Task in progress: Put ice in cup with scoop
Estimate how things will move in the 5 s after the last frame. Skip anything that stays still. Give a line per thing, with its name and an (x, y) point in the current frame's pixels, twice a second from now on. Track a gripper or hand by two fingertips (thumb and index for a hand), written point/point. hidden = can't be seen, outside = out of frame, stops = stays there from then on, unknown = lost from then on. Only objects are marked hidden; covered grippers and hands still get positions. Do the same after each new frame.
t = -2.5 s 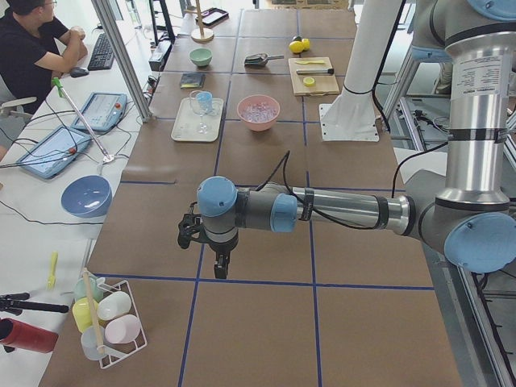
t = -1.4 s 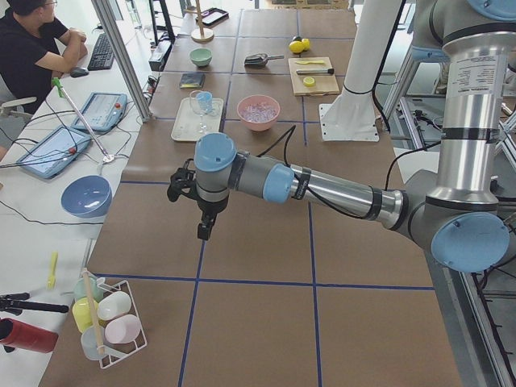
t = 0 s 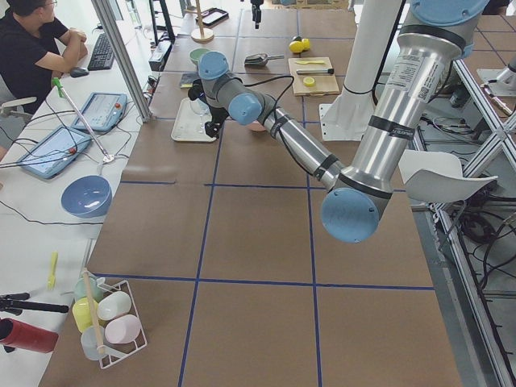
metal scoop: (260, 60) (260, 60) (260, 60) (260, 60) (260, 60) (260, 60) (257, 53) (249, 38) (245, 37) (242, 35) (240, 36)
hand on the left: (79, 34)/(85, 35) (79, 34)/(85, 35) (79, 34)/(85, 35) (68, 28)/(72, 28) (48, 18)/(46, 13) (44, 16)/(43, 10) (46, 16)/(44, 10) stops
robot's left gripper: (218, 135)/(233, 118) (218, 128)/(234, 112) (228, 125)/(245, 111) (236, 124)/(255, 115) (242, 128)/(261, 121) stops
robot's right gripper: (258, 32)/(256, 25) (266, 50)/(266, 43) (272, 58)/(273, 50) (275, 61)/(276, 53) (277, 64)/(278, 57) (278, 62)/(278, 60) (279, 58)/(279, 56) (267, 42)/(267, 41) (256, 28)/(256, 27) (259, 32)/(258, 30) (256, 31)/(253, 29)

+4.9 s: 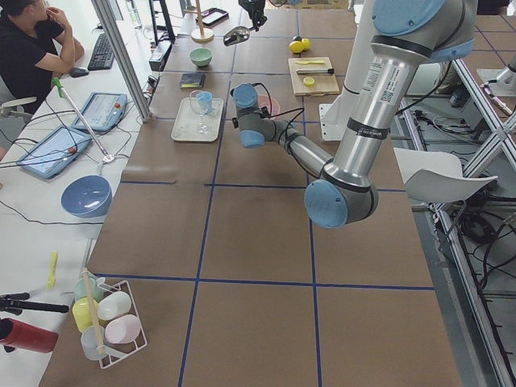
metal scoop: (239, 35) (240, 40) (242, 44) (246, 49) (249, 54) (252, 59) (252, 63) (253, 70) (254, 77) (256, 82) (258, 86)
robot's left gripper: (242, 126)/(261, 119) (243, 127)/(262, 124) (248, 133)/(267, 131) stops
robot's right gripper: (257, 31)/(255, 29) (254, 29)/(251, 27) (256, 31)/(253, 29) (257, 34)/(253, 32) (259, 37)/(256, 36) (262, 40)/(258, 39) (262, 44)/(258, 43) (262, 49)/(258, 48) (263, 54)/(259, 53) stops

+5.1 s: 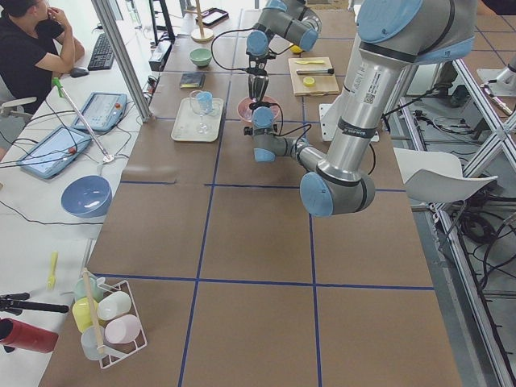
metal scoop: (258, 87) (259, 90) (260, 92) stops
robot's right gripper: (265, 56)/(261, 56) (267, 59)/(263, 58) (268, 61)/(263, 61) (268, 66)/(264, 66) (268, 70)/(264, 70) (266, 74)/(262, 74) (266, 75)/(262, 74) (265, 79)/(261, 78) (265, 79)/(261, 78) (265, 81)/(261, 80) (265, 85)/(262, 84)

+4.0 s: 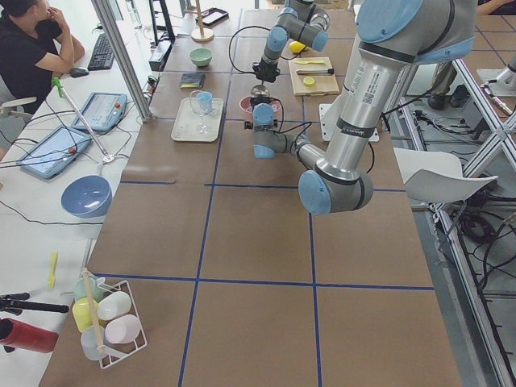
metal scoop: (260, 93) (260, 94) (260, 95) (260, 95) (259, 94) (256, 90) (249, 82) (240, 69) (231, 61) (224, 59) (219, 61)
robot's left gripper: (251, 127)/(269, 126) (250, 127)/(269, 126) (250, 127)/(268, 126) (250, 126)/(268, 125) (249, 126)/(268, 125) (249, 127)/(267, 126) (245, 132)/(264, 130) (239, 135)/(258, 134) (224, 145)/(244, 142) (204, 167)/(224, 157) (195, 179)/(215, 166)
robot's right gripper: (265, 79)/(261, 78) (265, 81)/(261, 80) (265, 85)/(262, 84) (265, 87)/(262, 86) (265, 88)/(261, 87) (262, 85)/(258, 85) (257, 79)/(254, 78) (251, 69)/(247, 68) (245, 59)/(241, 58) (241, 54)/(238, 52) (240, 55)/(238, 54)

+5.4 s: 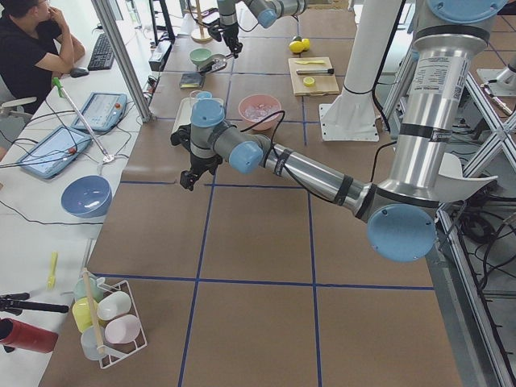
metal scoop: (215, 63) (215, 66) (216, 68) (217, 69) (218, 71) (219, 71) (219, 69) (219, 66) (218, 62) (226, 54) (239, 43)
robot's left gripper: (191, 188)/(211, 174) (190, 190)/(210, 175) (190, 188)/(210, 174) (190, 188)/(210, 174) (190, 187)/(210, 173) (189, 187)/(210, 173) (189, 185)/(210, 172) (190, 186)/(210, 172) (191, 191)/(211, 176) (194, 197)/(213, 182) (195, 204)/(215, 189)
robot's right gripper: (237, 58)/(235, 56) (235, 61)/(233, 59) (239, 61)/(237, 58) (240, 61)/(238, 59) (243, 60)/(241, 58) (241, 59)/(239, 57) (243, 57)/(241, 54) (242, 56)/(241, 53) (242, 49)/(240, 46) (251, 33)/(250, 31) (264, 27)/(264, 25)

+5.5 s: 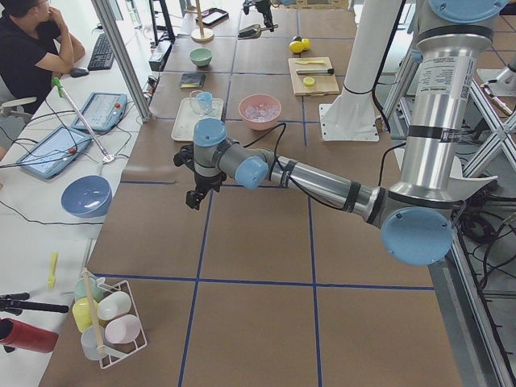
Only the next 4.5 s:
metal scoop: (253, 31) (257, 40) (261, 48) (263, 54) stops
robot's left gripper: (197, 207)/(216, 191) (195, 210)/(214, 194) (191, 214)/(210, 198) (190, 214)/(209, 199) (190, 215)/(209, 199) (191, 215)/(210, 200) (199, 225)/(216, 207) (212, 245)/(224, 221) (224, 274)/(231, 246) (225, 280)/(229, 250)
robot's right gripper: (273, 32)/(273, 29) (279, 42)/(279, 40) (281, 52)/(282, 50) (282, 55)/(282, 53) (282, 57)/(282, 52) (271, 48)/(271, 40) (263, 31)/(261, 24) (261, 19)/(258, 13) (257, 15)/(254, 9) (257, 13)/(254, 8)

